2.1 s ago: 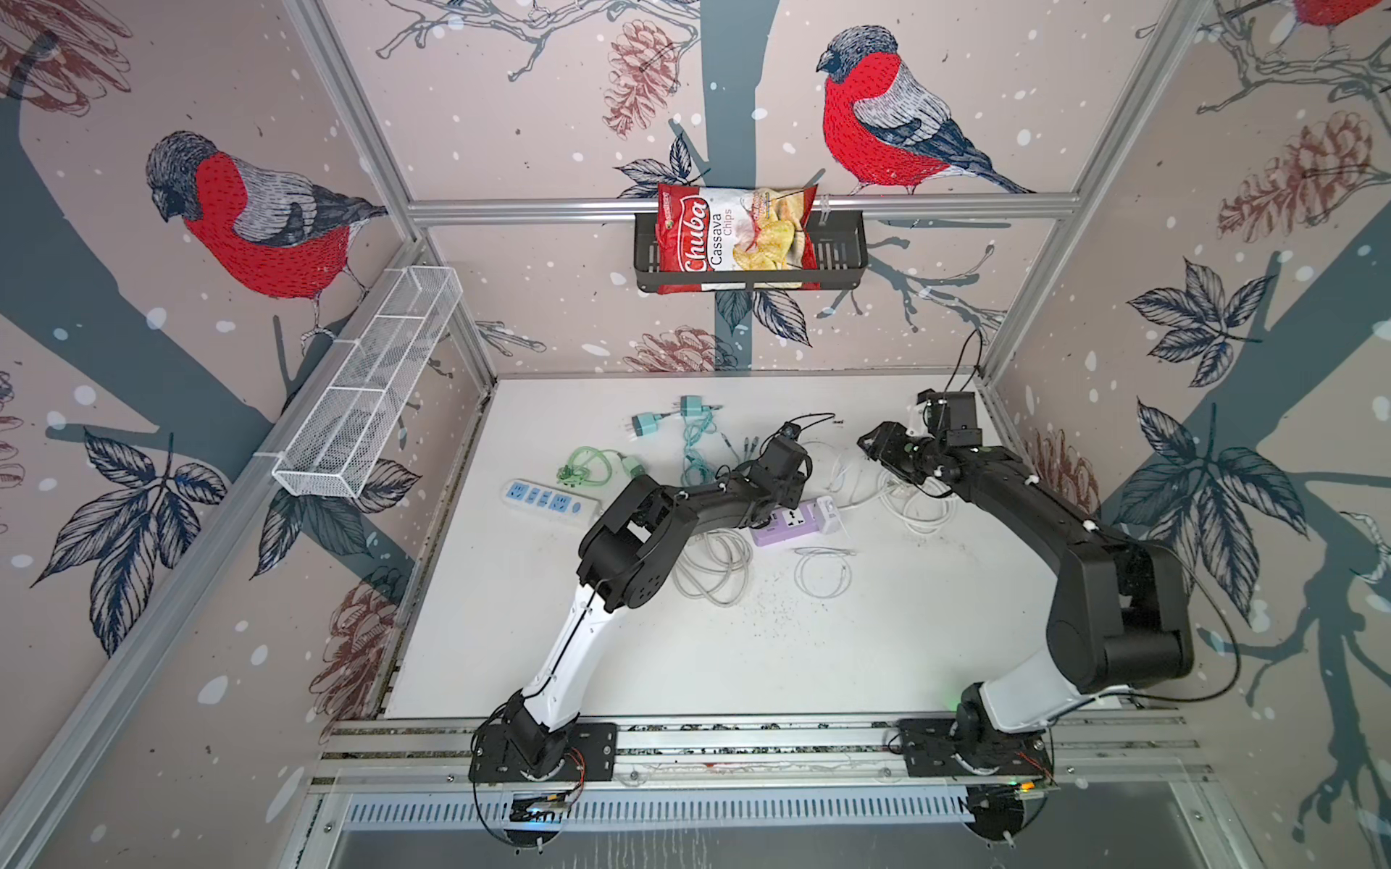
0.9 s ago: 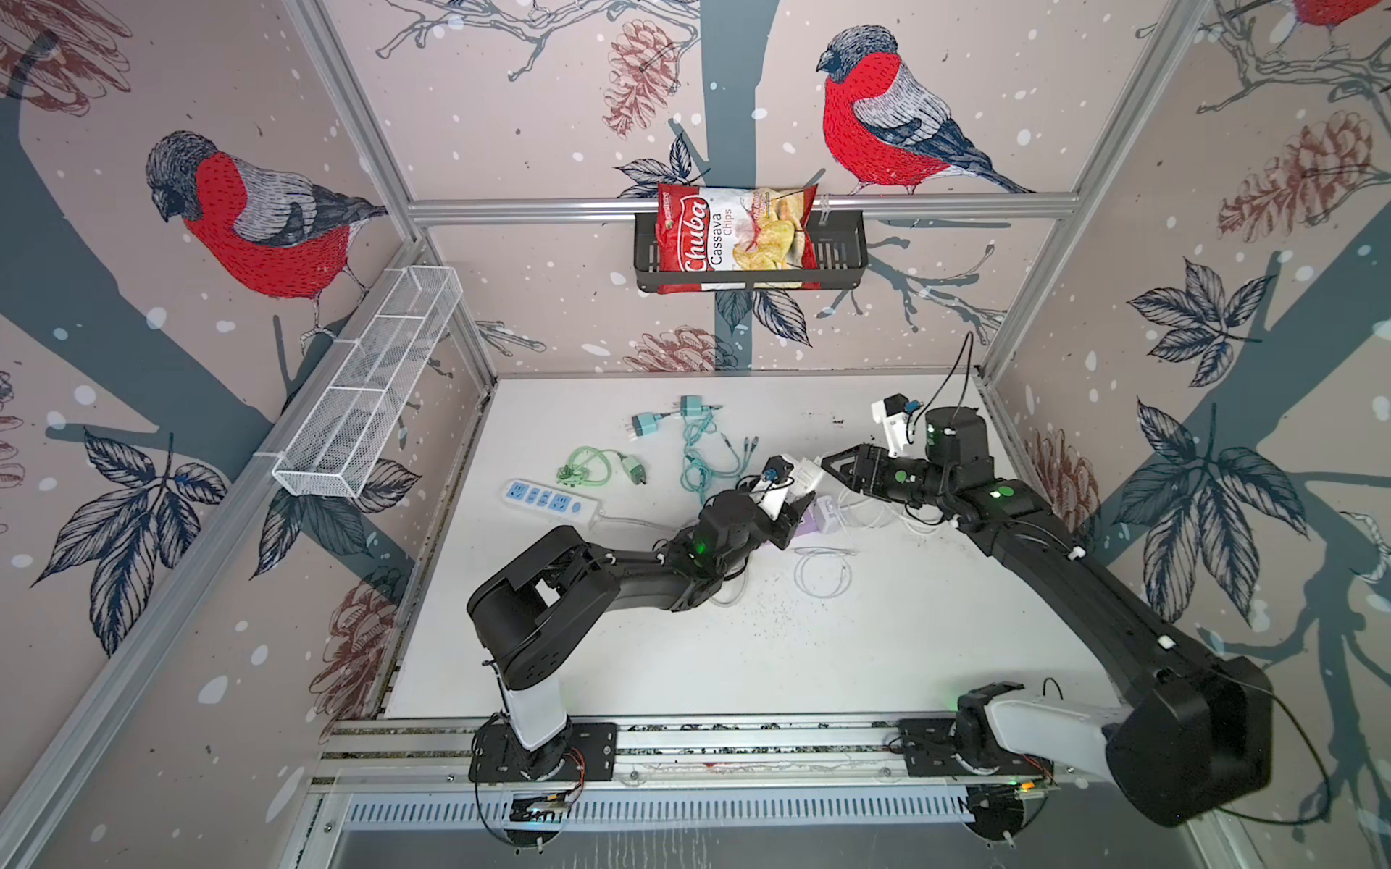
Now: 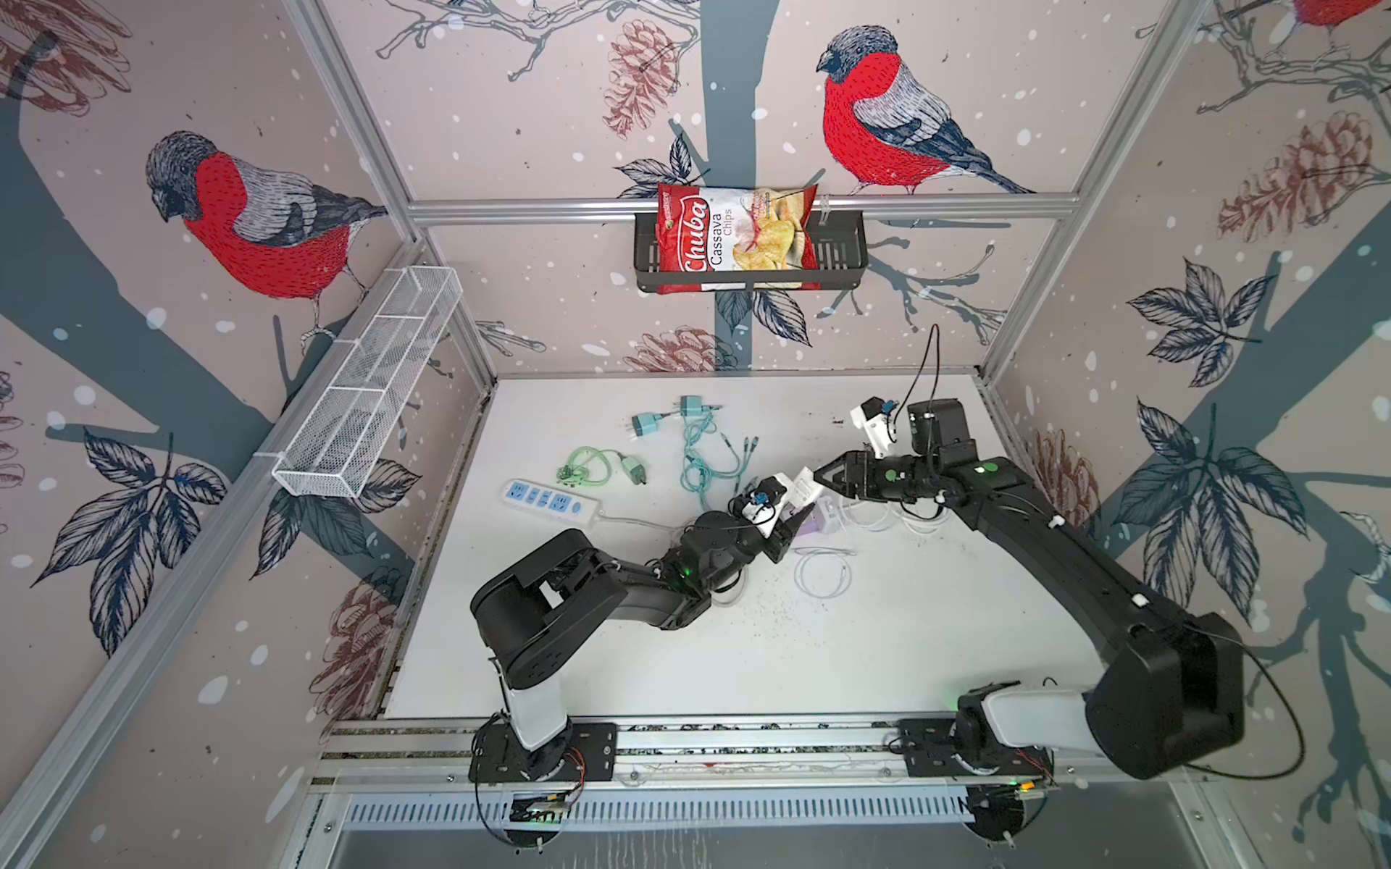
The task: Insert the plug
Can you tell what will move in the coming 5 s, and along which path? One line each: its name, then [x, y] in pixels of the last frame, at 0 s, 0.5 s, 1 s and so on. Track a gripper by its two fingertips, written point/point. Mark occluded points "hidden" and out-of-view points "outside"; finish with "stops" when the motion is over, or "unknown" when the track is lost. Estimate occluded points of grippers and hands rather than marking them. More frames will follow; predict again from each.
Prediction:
purple power strip: [793, 521] [793, 521] [793, 521] [793, 521] [793, 521] [793, 521] [793, 521] [793, 521] [798, 520] [809, 542] [824, 574]
white charger plug: [804, 489] [802, 496] [804, 496] [808, 490] [809, 489] [800, 500] [813, 498] [826, 513] [831, 528] [840, 541] [854, 554]
robot's left gripper: [793, 486]/[813, 505] [795, 491]/[814, 511] [797, 492]/[816, 513] [788, 488]/[818, 520] [727, 480]/[767, 505] [678, 508]/[719, 523] [725, 501]/[744, 508] [756, 490]/[768, 497] [760, 503]/[771, 509] [778, 527]/[788, 533] [807, 569]/[816, 577]
robot's right gripper: [815, 476]/[832, 479] [806, 487]/[821, 488] [808, 492]/[818, 492] [812, 490]/[820, 490] [816, 484]/[827, 485] [796, 491]/[808, 491] [805, 486]/[817, 484] [821, 499]/[833, 499] [820, 524]/[833, 525] [831, 527]/[843, 530] [852, 539]/[864, 543]

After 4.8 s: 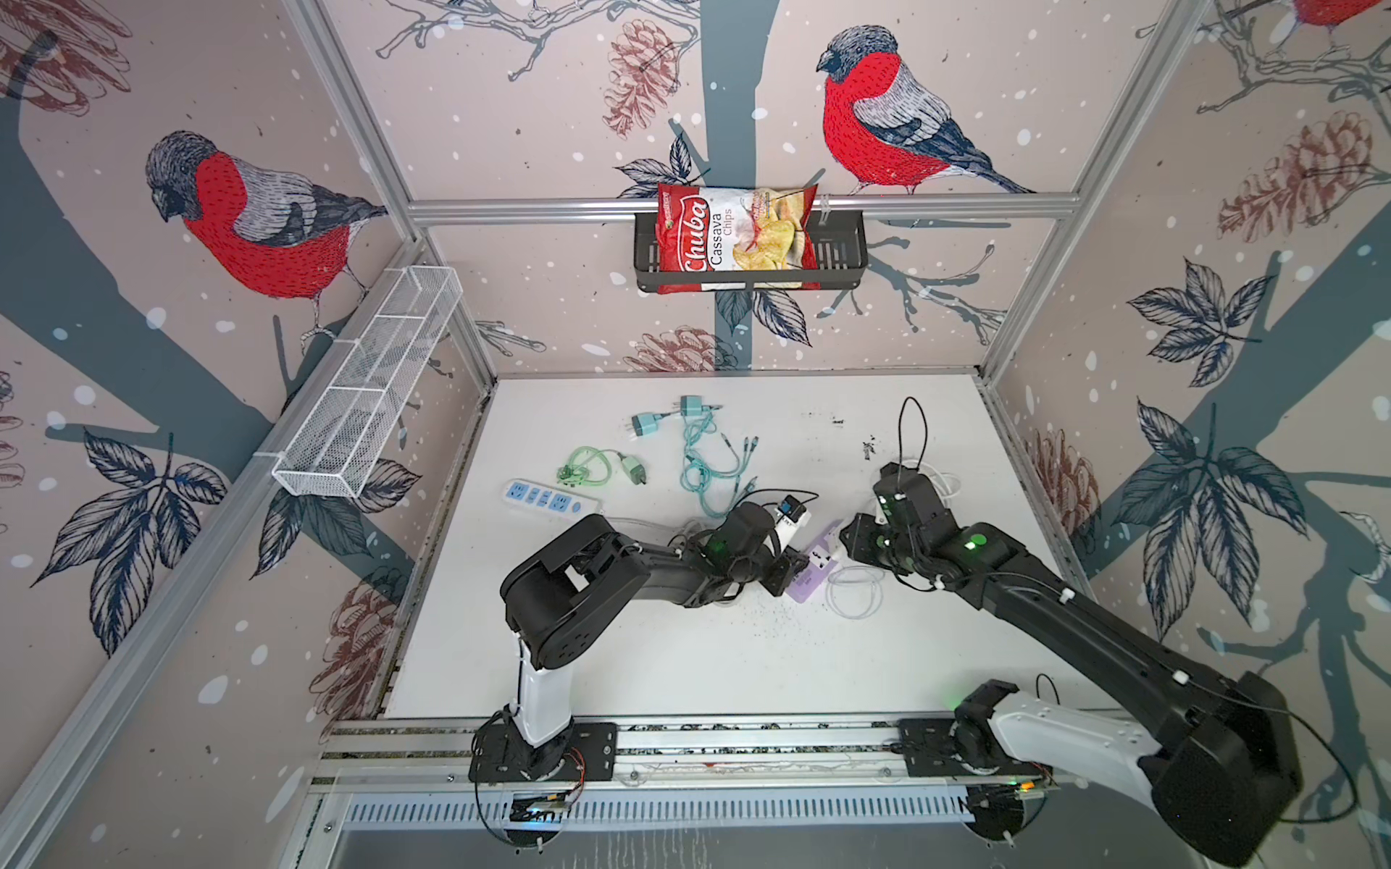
purple power strip: [817, 565] [835, 587] [835, 585] [835, 584] [835, 584] [835, 584] [833, 588] [829, 594] [826, 595] hidden [837, 545]
robot's left gripper: [799, 557]/[808, 565] [819, 581]/[828, 589] [812, 587]/[825, 599] [787, 555]/[802, 570] [740, 535]/[760, 549] [731, 534]/[751, 548] [726, 532]/[747, 546] [724, 533]/[744, 547] [722, 531]/[742, 545] [713, 523]/[734, 535] [702, 519]/[724, 530]
robot's right gripper: [843, 535]/[855, 538] [862, 554]/[875, 559] [860, 571]/[873, 576] [851, 572]/[865, 578] [853, 566]/[866, 573] [849, 562]/[863, 568] [847, 562]/[860, 569] [838, 568]/[852, 574] [839, 573]/[852, 579] [837, 559]/[851, 565] [846, 532]/[859, 538]

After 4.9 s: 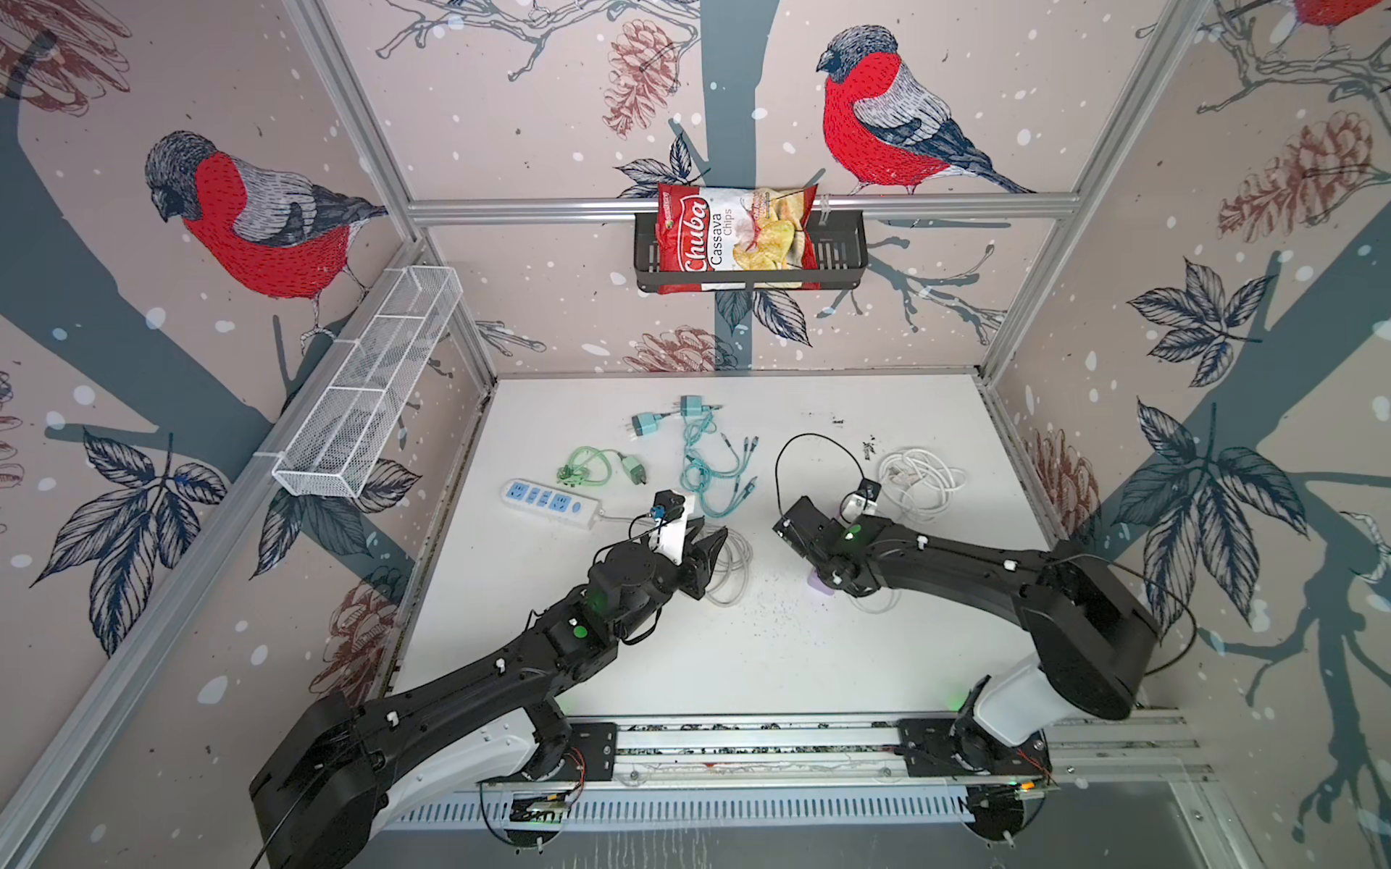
purple power strip: [832, 556] [855, 501] [863, 465] stops
white and blue power strip: [550, 502] [550, 502] [550, 502] [550, 502] [550, 502] [550, 502] [550, 502] [550, 502] [551, 502] [557, 511] [580, 549]
robot's left gripper: [705, 521]/[726, 531] [684, 516]/[707, 525] [650, 514]/[678, 520] [632, 520]/[664, 524] [625, 520]/[664, 524] [567, 505]/[606, 492] [507, 489]/[537, 468] [484, 478]/[510, 455] [492, 490]/[517, 468] [506, 499]/[526, 481] [538, 524]/[558, 507]
robot's right gripper: [843, 540]/[856, 546] [867, 491]/[879, 497] [871, 454]/[882, 458] [856, 465]/[876, 472] [854, 466]/[881, 474] [840, 474]/[871, 484] [825, 523]/[855, 529] [811, 531]/[840, 533] [816, 527]/[846, 530] [824, 526]/[854, 529] [839, 513]/[869, 518]

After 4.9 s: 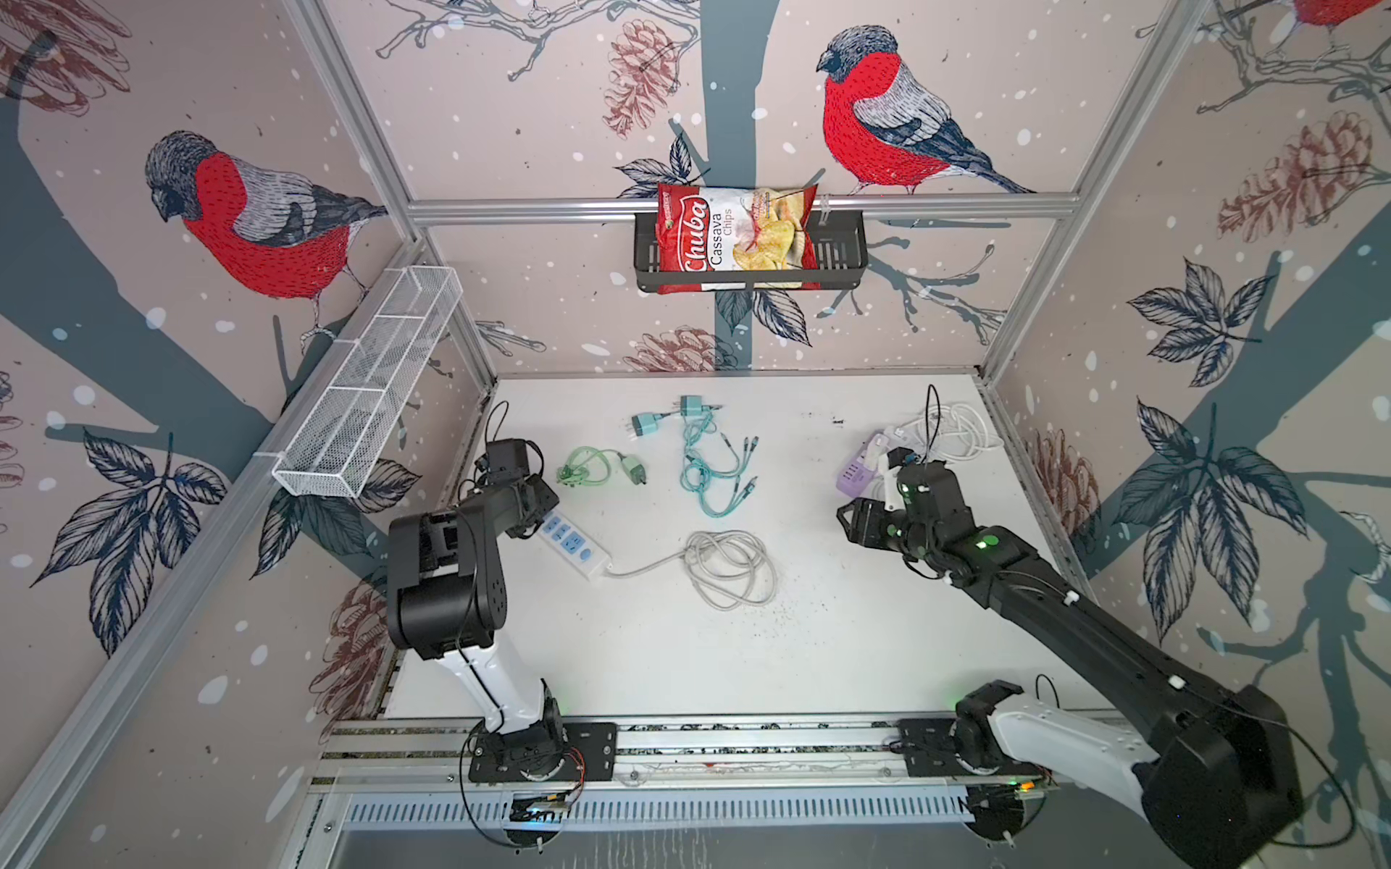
white and blue power strip: [569, 541] [622, 582] [624, 582] [624, 582] [620, 573] [674, 559] [726, 562] stops
robot's left gripper: [526, 518]/[547, 500] [587, 537]/[604, 522] [604, 536]/[623, 521] [574, 535]/[603, 514] [544, 537]/[577, 512] [550, 540]/[582, 517] [578, 518]/[612, 501] [608, 483]/[635, 467] [626, 479]/[650, 464] [626, 483]/[643, 474] [626, 486]/[638, 479]
robot's right gripper: [839, 513]/[868, 518] [831, 533]/[858, 536] [765, 577]/[792, 574] [706, 579]/[738, 574] [719, 571]/[743, 569] [808, 544]/[831, 544] [877, 554]/[906, 560] [873, 537]/[908, 548] stops

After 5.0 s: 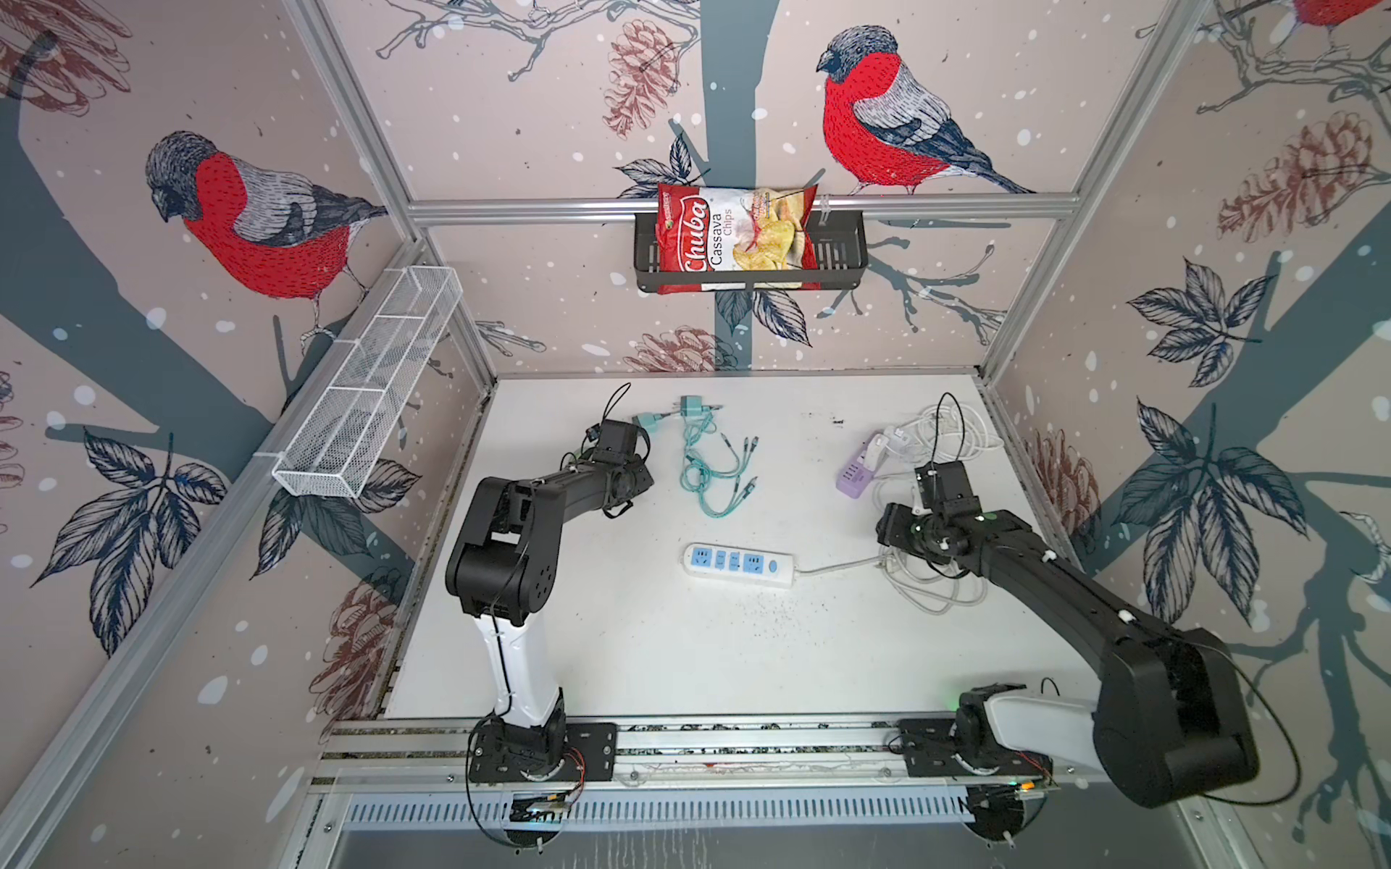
green charger with cable: hidden hidden [682, 462] [724, 465] [767, 475] [777, 480] [780, 486] [779, 486] [775, 491] stops
robot's left gripper: [626, 486]/[638, 479] [626, 489]/[639, 484] [665, 488]/[679, 491] [737, 481]/[748, 492] [759, 490]/[772, 502] [771, 491]/[784, 503] [768, 492]/[780, 503] [771, 497]/[783, 508] [770, 497]/[781, 508] [767, 496]/[778, 506] [766, 491]/[791, 515]
robot's right gripper: [879, 527]/[911, 539] [868, 509]/[900, 520] [810, 507]/[841, 511] [787, 483]/[809, 485] [785, 485]/[807, 490] [778, 496]/[799, 503] [770, 493]/[788, 500] [774, 491]/[793, 499] [770, 494]/[789, 501] stops

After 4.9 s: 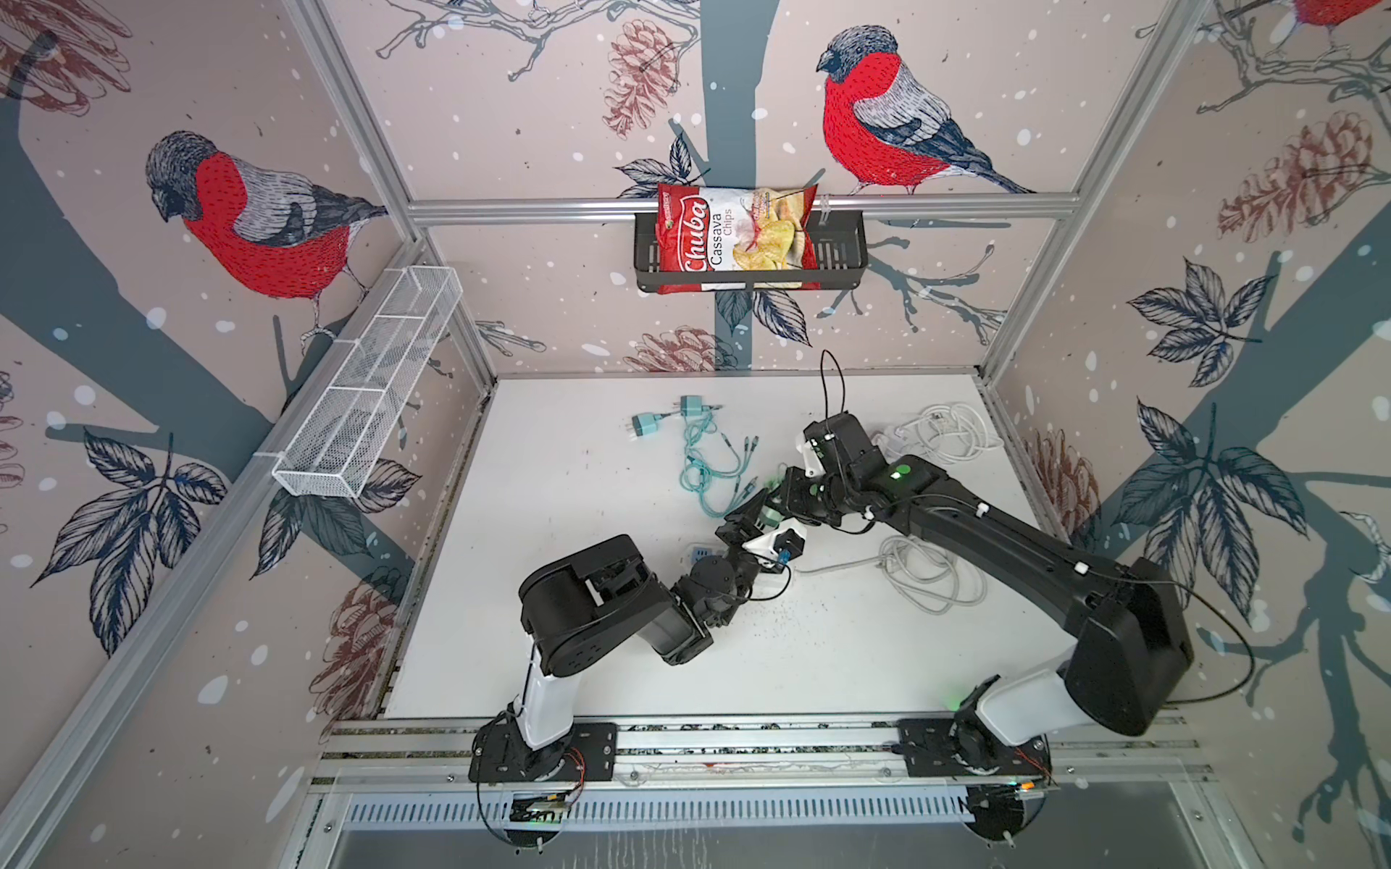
green charger with cable: [769, 502] [778, 491] [767, 490] [728, 504] [708, 519] [702, 528] [700, 528] [687, 526] [687, 536] stops
robot's left gripper: [768, 491]/[792, 513] [740, 498]/[770, 522] [680, 481]/[722, 496] [638, 511]/[680, 522] [629, 523]/[669, 531] [633, 526]/[673, 534] [631, 529]/[671, 538] stops
robot's right gripper: [770, 502]/[777, 504] [781, 490]/[793, 493] [791, 506]/[802, 505] [740, 513]/[750, 508] [715, 535]/[724, 528] [717, 539]/[725, 530] [715, 537]/[724, 529] [696, 534]/[703, 525] [694, 545]/[700, 534] stops

